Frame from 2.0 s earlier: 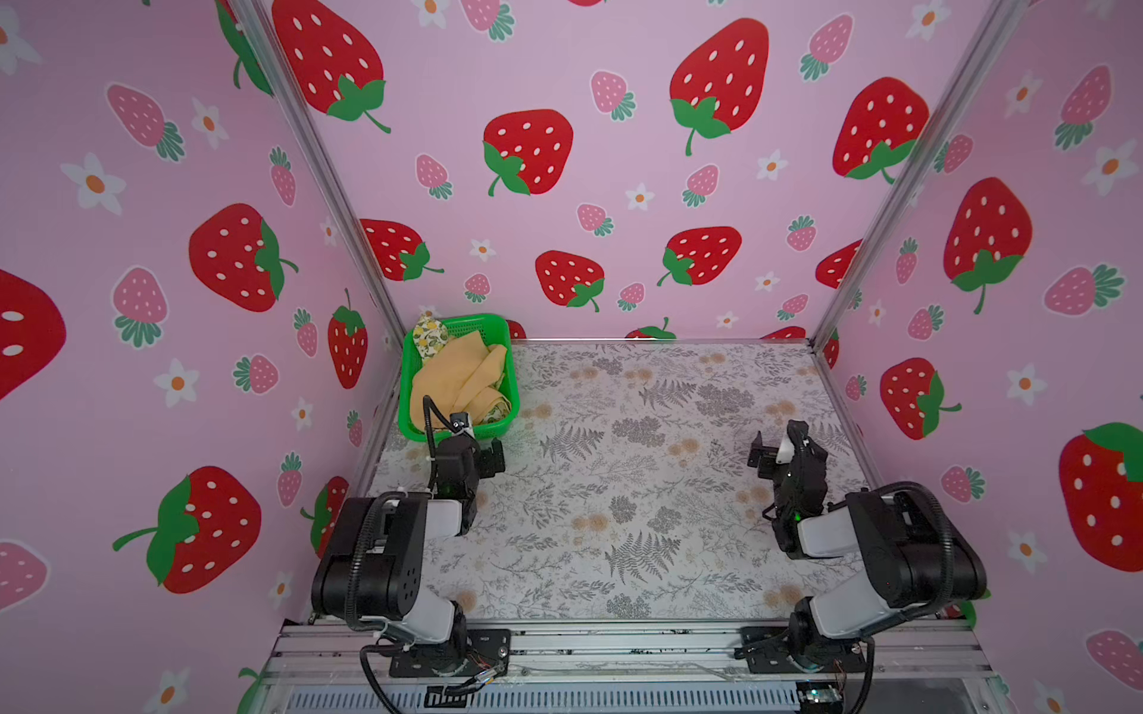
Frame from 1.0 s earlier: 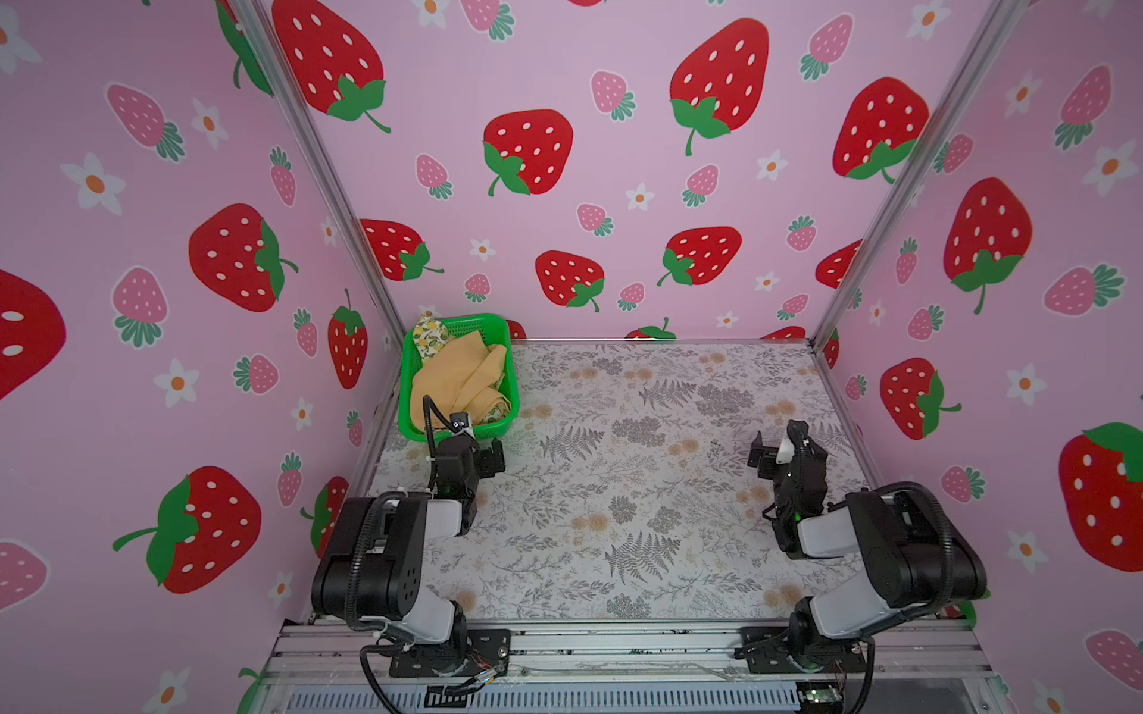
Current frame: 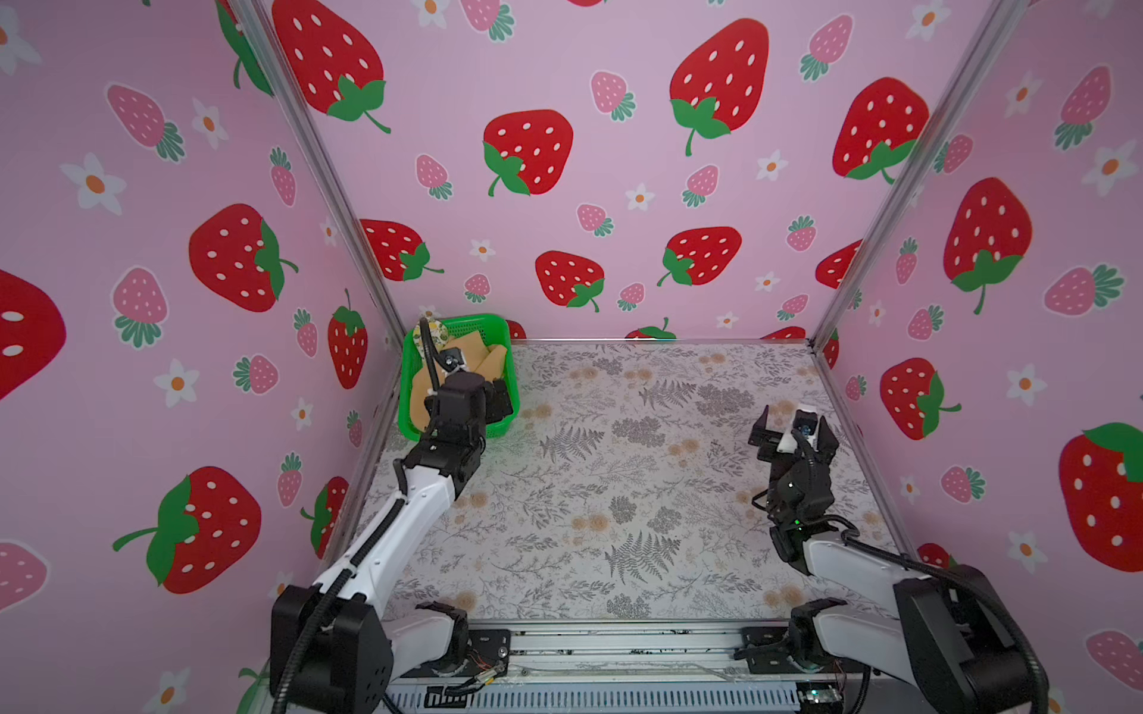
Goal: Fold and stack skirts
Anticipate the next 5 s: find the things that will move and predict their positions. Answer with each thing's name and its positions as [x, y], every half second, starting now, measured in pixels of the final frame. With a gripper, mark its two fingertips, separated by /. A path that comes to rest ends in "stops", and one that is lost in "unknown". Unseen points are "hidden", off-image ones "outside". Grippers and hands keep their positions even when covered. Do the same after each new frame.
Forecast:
yellow-orange skirt: [459, 382] [459, 382] [462, 384] [465, 384] [523, 381] [609, 377] [629, 425] [654, 440] [671, 450] stops
robot's left gripper: [447, 397]/[495, 385] [444, 376]/[486, 365] [451, 386]/[487, 380] [476, 390]/[478, 390] [494, 332]/[496, 331] [598, 336]/[600, 336] [637, 394]/[640, 394] [672, 442]/[685, 443] [639, 401]/[675, 393] [610, 462]/[646, 454] [616, 466]/[650, 457]
robot's right gripper: [767, 410]/[820, 421] [740, 375]/[790, 383] [724, 384]/[772, 390] [718, 384]/[766, 390] [712, 385]/[758, 390] [722, 371]/[770, 378] [723, 374]/[771, 381] [739, 391]/[789, 401] [721, 401]/[768, 404] [687, 445]/[725, 442] [677, 473]/[709, 468]

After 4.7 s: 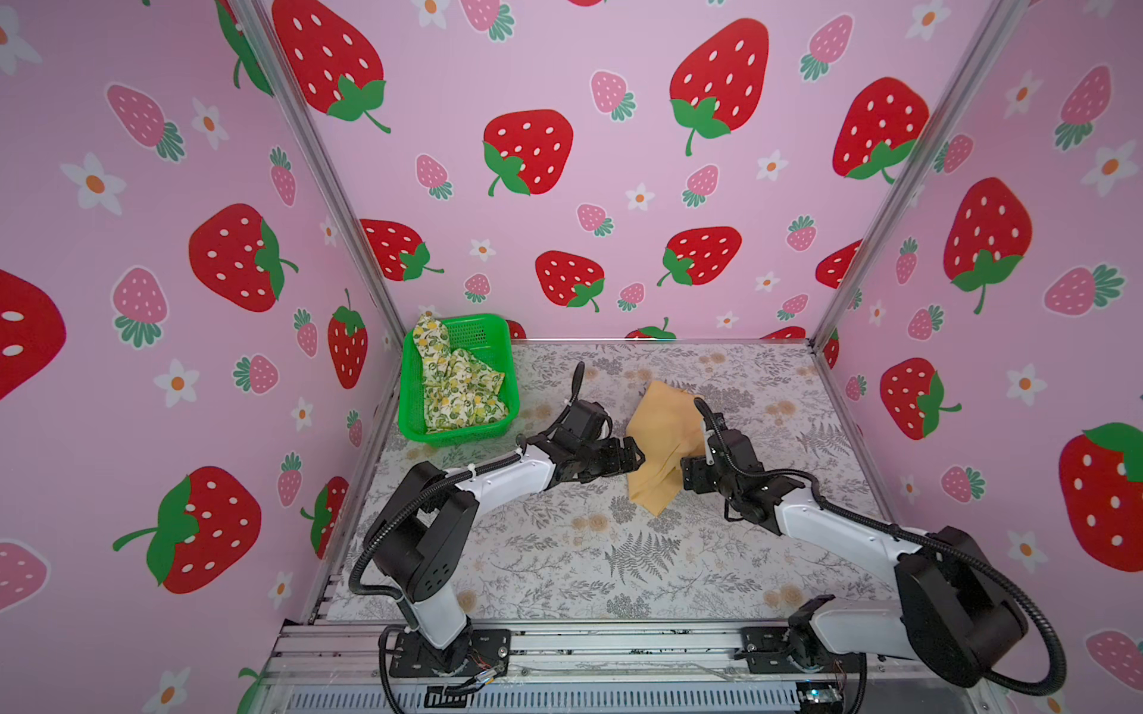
yellow-orange skirt: [670, 444] [670, 444] [669, 443] [671, 442] [690, 448] [707, 453] stops
robot's left gripper: [609, 468]/[644, 459] [616, 465]/[650, 456] [616, 470]/[650, 460] [624, 484]/[658, 478] [627, 475]/[665, 476] [639, 438]/[679, 441] [631, 430]/[673, 431] [630, 431]/[672, 432] [632, 432]/[673, 433] [619, 443]/[660, 441] [593, 444]/[633, 435]
robot's right gripper: [682, 462]/[718, 457] [675, 478]/[707, 473] [693, 481]/[703, 479] [719, 462]/[720, 462] [746, 450]/[748, 451] [761, 439]/[790, 448] [714, 423]/[754, 434] [715, 425]/[750, 435] [731, 428]/[751, 434] [737, 418]/[739, 419] [668, 394]/[670, 394]

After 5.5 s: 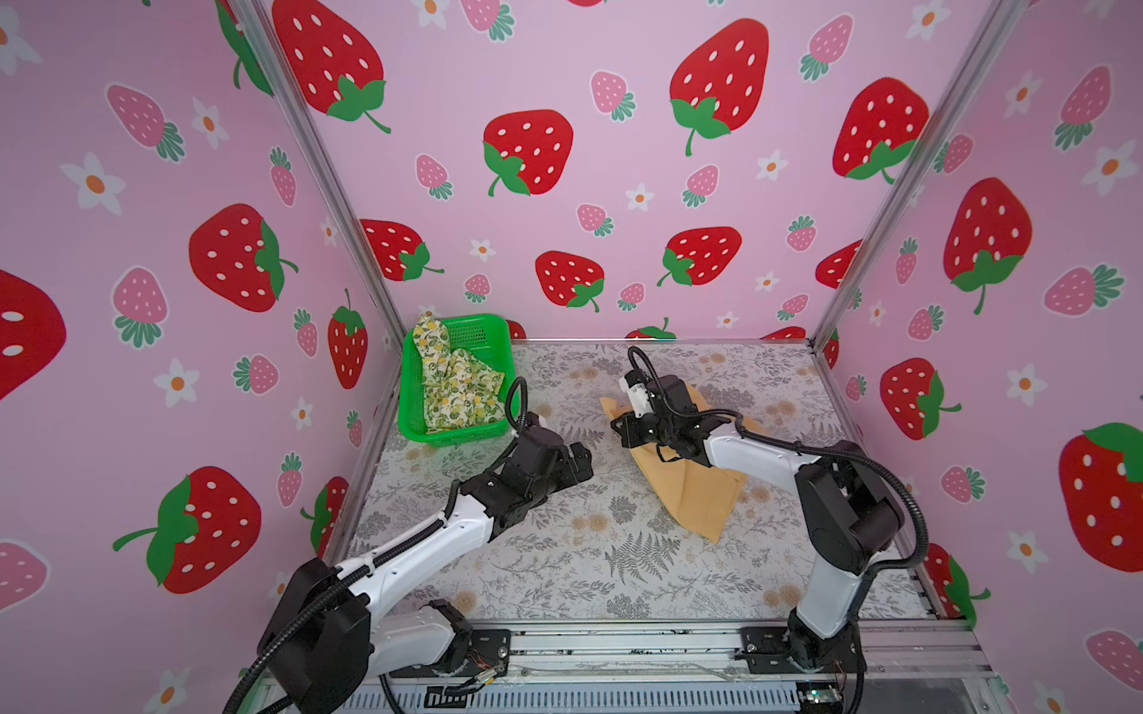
yellow-orange skirt: [686, 461] [641, 462] [638, 462] stops
robot's left gripper: [550, 469]/[589, 454] [521, 482]/[559, 461] [518, 486]/[554, 464] [545, 454]/[575, 435] [547, 452]/[571, 438] [540, 452]/[561, 441] [549, 446]/[554, 444] [549, 448]/[550, 448] [542, 438]/[558, 432] [545, 446]/[561, 440] [548, 444]/[552, 443]
robot's right gripper: [611, 425]/[613, 424] [557, 451]/[564, 448] [563, 440]/[596, 426] [629, 476]/[668, 460] [642, 489]/[679, 474] [639, 490]/[676, 475] [641, 492]/[677, 479] [642, 508]/[677, 493] stops

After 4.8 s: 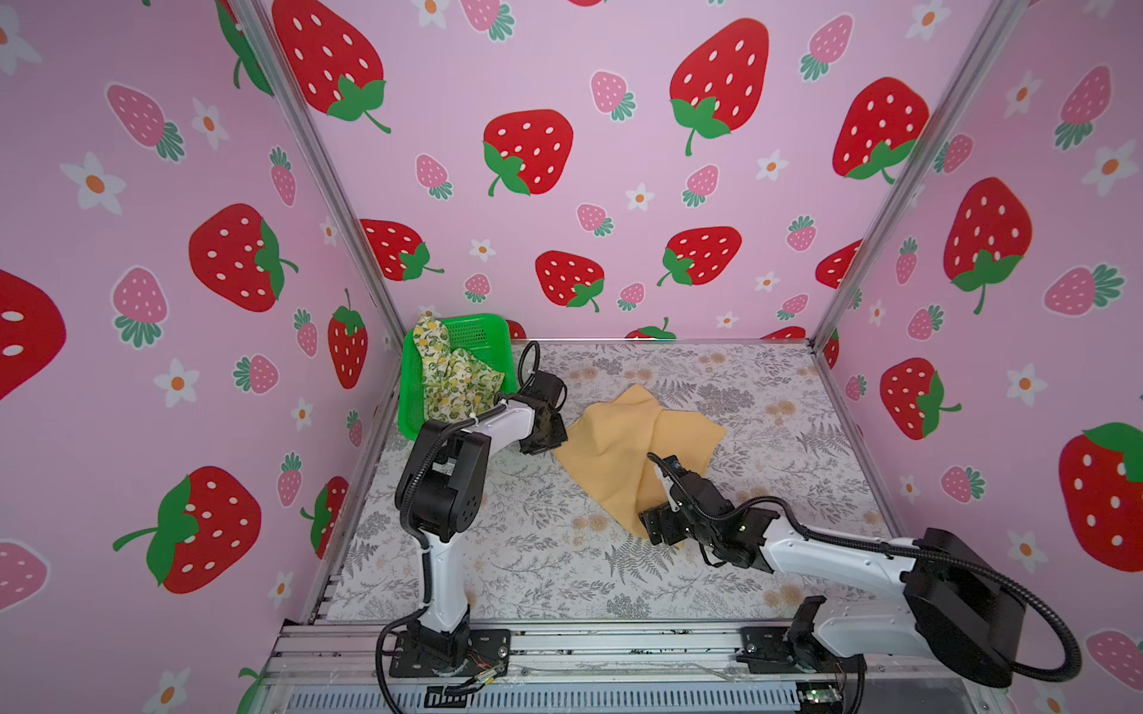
yellow-orange skirt: [634, 455] [634, 454] [632, 452] [625, 453] [620, 453] [620, 453] [618, 452] [614, 452] [601, 453] [608, 446] [631, 382]
robot's left gripper: [546, 445]/[554, 442] [550, 443]/[552, 442] [548, 416]/[550, 416] [539, 413]/[540, 413] [532, 408]/[534, 408] [532, 407]/[534, 407] [532, 405]/[533, 404] [532, 402]/[534, 402] [519, 401]/[521, 401] [517, 400]/[518, 399] [571, 279]/[572, 279]
robot's right gripper: [640, 516]/[675, 501] [641, 520]/[677, 504] [633, 534]/[664, 515] [632, 544]/[658, 525] [634, 547]/[654, 532] [633, 541]/[653, 526] [632, 541]/[645, 530] [637, 539]/[640, 537] [627, 520]/[629, 518] [678, 481]/[680, 480] [729, 390]/[732, 390]

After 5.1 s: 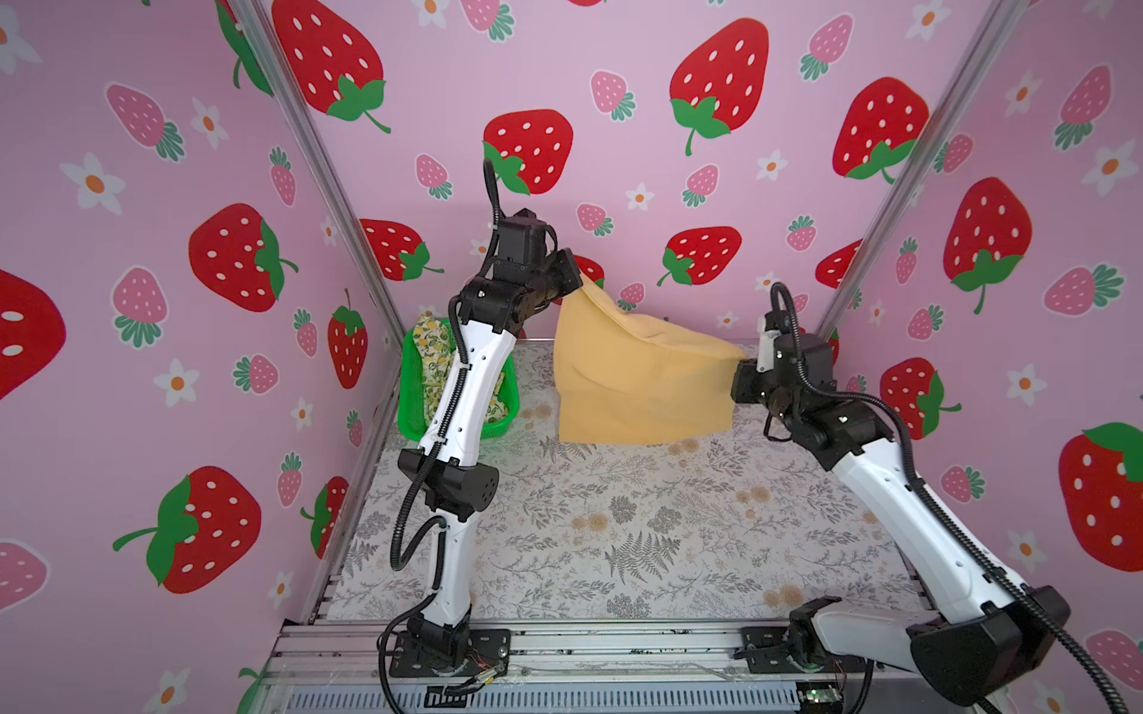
yellow-orange skirt: [636, 369] [628, 409] [620, 443] [617, 456] [623, 450] [630, 446] [636, 445] [638, 443] [639, 439] stops
robot's left gripper: [574, 271]/[575, 270] [557, 301]/[558, 301] [522, 438]/[524, 437] [503, 451]/[504, 450] [542, 394]/[543, 393] [586, 371]/[587, 370] [599, 370]/[600, 369] [601, 373]/[602, 372] [595, 370]/[596, 369] [589, 376]/[598, 369] [581, 386]/[599, 372]
robot's right gripper: [740, 366]/[743, 366] [730, 381]/[732, 381] [682, 510]/[684, 509] [654, 539]/[656, 538] [662, 515]/[664, 514] [696, 491]/[698, 491] [704, 481]/[706, 481] [708, 479]/[710, 479] [711, 464]/[713, 464] [708, 451]/[710, 451] [711, 439]/[713, 439]

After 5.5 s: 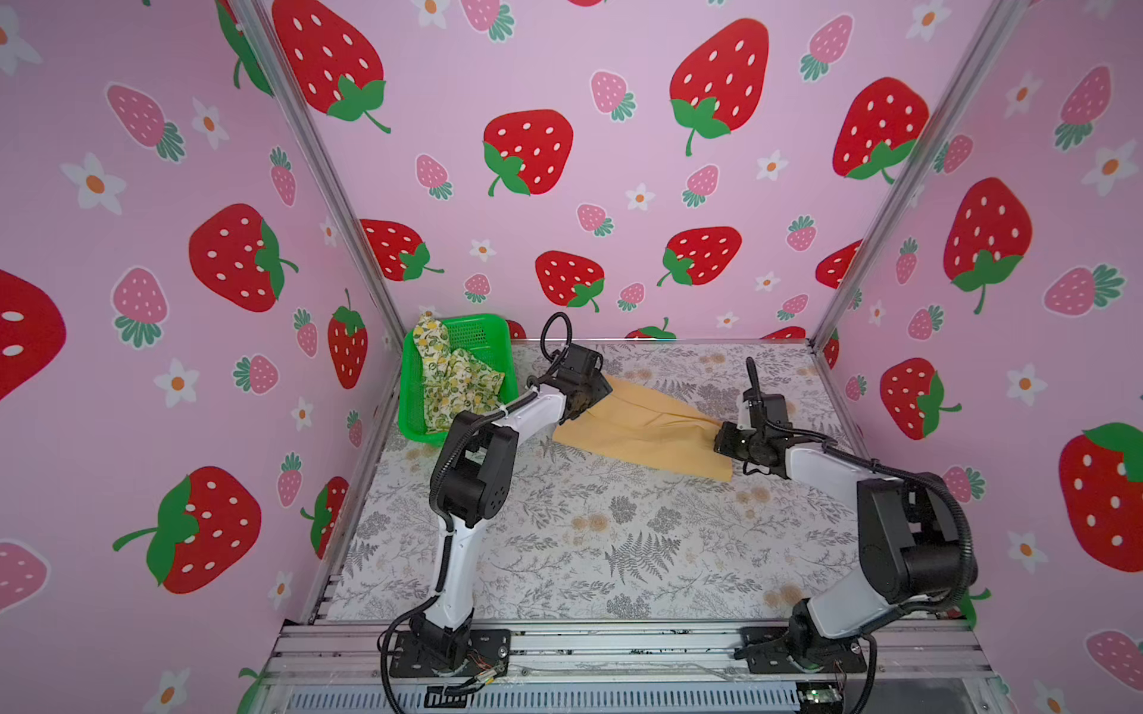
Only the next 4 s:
robot's left gripper: [582, 402]/[605, 384] [579, 417]/[602, 399] [576, 398]/[597, 382] [598, 365]/[619, 346] [581, 368]/[600, 344] [585, 370]/[604, 344] [592, 422]/[613, 397] [587, 426]/[610, 402] [593, 428]/[616, 405]
robot's right gripper: [716, 438]/[719, 439] [715, 427]/[719, 429] [714, 429]/[718, 431] [713, 437]/[716, 439] [712, 438]/[716, 440] [712, 429]/[716, 431] [711, 416]/[715, 417] [711, 393]/[725, 398] [714, 385]/[752, 396]

